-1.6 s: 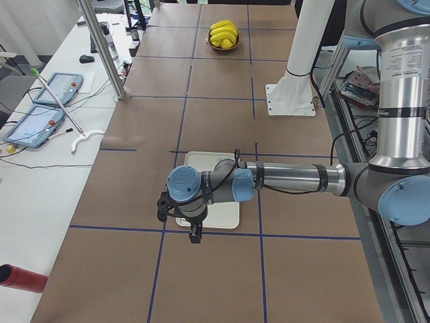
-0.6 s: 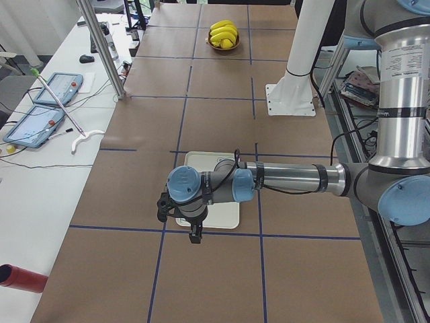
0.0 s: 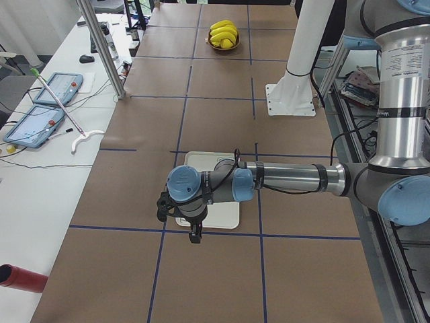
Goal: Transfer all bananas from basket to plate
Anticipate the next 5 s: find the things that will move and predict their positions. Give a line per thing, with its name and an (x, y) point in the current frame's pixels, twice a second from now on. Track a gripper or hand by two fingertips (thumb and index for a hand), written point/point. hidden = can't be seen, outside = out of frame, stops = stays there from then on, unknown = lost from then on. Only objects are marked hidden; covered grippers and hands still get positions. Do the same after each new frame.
robot's right gripper: outside outside outside (217, 1)/outside (220, 11)/(219, 6) (222, 17)/(221, 12) (225, 21)/(224, 15) (228, 22)/(226, 18) (230, 24)/(227, 20) stops

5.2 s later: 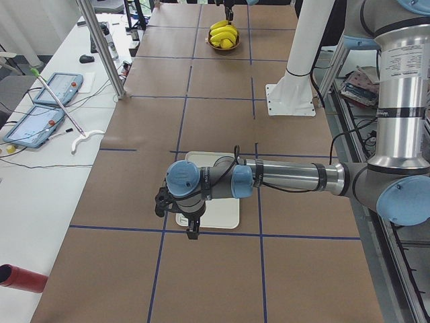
yellow banana: (221, 24) (220, 22) (220, 19) (219, 12) (218, 5) (211, 6) (205, 20) (214, 35) (223, 51) (228, 55) (231, 58)
robot's left gripper: (196, 233)/(200, 208) (196, 233)/(199, 208) (195, 230)/(199, 205) (195, 226)/(199, 201) (195, 222)/(199, 198) (186, 197)/(192, 174) (176, 153)/(181, 132) (182, 108)/(182, 88) (196, 77)/(192, 59) (212, 61)/(207, 43) (217, 57)/(214, 40)
robot's right gripper: (229, 25)/(227, 21) (229, 25)/(227, 22) (229, 20)/(227, 18) (229, 10)/(228, 8) outside (210, 0)/outside (212, 24)/(211, 22) (220, 45)/(220, 44) (226, 52)/(226, 52) (228, 53)/(227, 52) (232, 55)/(232, 54)

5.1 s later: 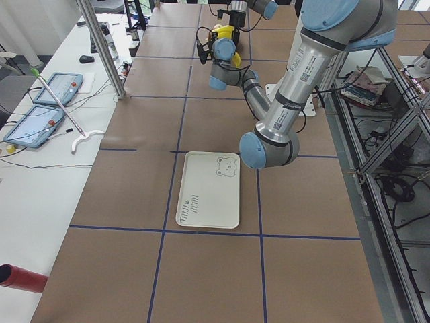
yellow banana: (232, 58) (232, 58) (233, 58) (224, 75) (211, 99) (207, 130) (211, 169) (213, 201) (209, 204) stops
robot's left gripper: (218, 57)/(214, 41) (218, 55)/(216, 47) (218, 55)/(216, 49) (210, 73)/(208, 67) (201, 115)/(200, 109) (203, 163)/(202, 157) (206, 192)/(204, 186) (204, 205)/(203, 199) (199, 207)/(198, 201) (197, 209)/(195, 196) (194, 206)/(191, 187)
robot's right gripper: (233, 55)/(232, 55) (234, 55)/(233, 55) (236, 51)/(234, 51) (236, 42)/(235, 43) (225, 37)/(226, 36) (222, 36)/(224, 34) (222, 37)/(224, 34) (222, 37)/(224, 34) (222, 36)/(224, 33) stops

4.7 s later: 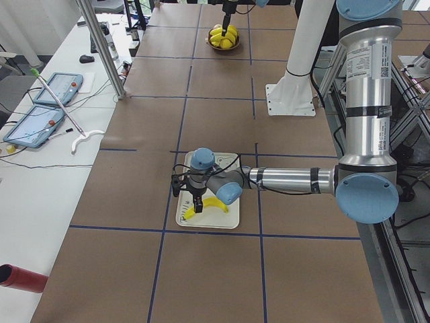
robot's left gripper: (196, 210)/(194, 193) (192, 201)/(189, 182) (191, 189)/(188, 169) (191, 188)/(188, 168) (191, 188)/(188, 168) (191, 188)/(188, 169) (191, 189)/(188, 169) (191, 189)/(188, 169) (191, 189)/(188, 169) (191, 188)/(188, 169) (187, 180)/(185, 160)

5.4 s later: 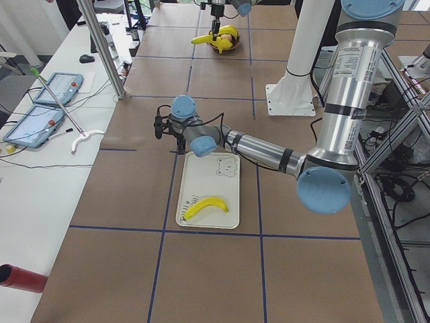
yellow banana: (208, 41) (211, 52) (215, 61) (220, 65) (221, 66) (221, 66) (216, 70) (210, 82) (210, 119) (211, 156) (210, 181)
hand on the left: outside outside (11, 24)/(11, 28) (15, 32)/(16, 37) (27, 40)/(27, 46) (39, 48)/(37, 55) (45, 51)/(43, 58) (47, 52)/(45, 57) (47, 53)/(43, 58) stops
hand on the right: outside outside (62, 6)/(65, 10) (62, 11)/(66, 16) (58, 16)/(62, 20) (55, 22)/(57, 25) outside outside outside outside (54, 26)/(55, 29)
robot's left gripper: (181, 153)/(181, 134) (185, 109)/(183, 91) (199, 86)/(195, 68) (210, 74)/(207, 57) (214, 71)/(211, 55) (215, 67)/(213, 59) (213, 69)/(212, 62) (202, 86)/(200, 79) (195, 129)/(194, 122) (204, 171)/(203, 164) (204, 187)/(202, 180)
robot's right gripper: (214, 40)/(213, 39) (216, 56)/(215, 55) (221, 63)/(220, 62) (224, 65)/(223, 64) (226, 65)/(224, 64) (226, 65)/(225, 64) (228, 62)/(225, 61) (229, 56)/(226, 54) (225, 54)/(224, 51) stops

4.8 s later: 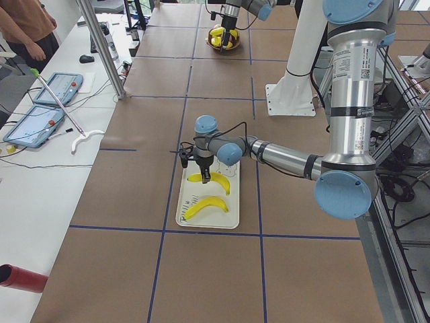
yellow banana: (211, 179) (209, 183) (207, 188) stops
hand on the left: (45, 55)/(41, 61) (45, 51)/(41, 57) (45, 47)/(42, 54) (44, 52)/(41, 58) (43, 60)/(41, 66) (42, 68)/(40, 73) (44, 66)/(44, 70) (48, 56)/(50, 60) (61, 41)/(64, 45) (82, 22)/(86, 25) (85, 23)/(89, 26)
hand on the right: (54, 26)/(55, 29) outside outside outside outside outside outside outside (66, 28)/(71, 27) (82, 18)/(88, 16) (92, 14)/(97, 11)
robot's left gripper: (205, 183)/(203, 176) (203, 191)/(201, 184) (198, 189)/(197, 175) (190, 158)/(188, 143) (192, 140)/(189, 125) (195, 136)/(191, 121) (197, 133)/(193, 118) stops
robot's right gripper: (222, 53)/(221, 50) (222, 53)/(221, 50) (223, 49)/(222, 46) (224, 36)/(223, 31) (226, 30)/(225, 24) (225, 31)/(225, 24) stops

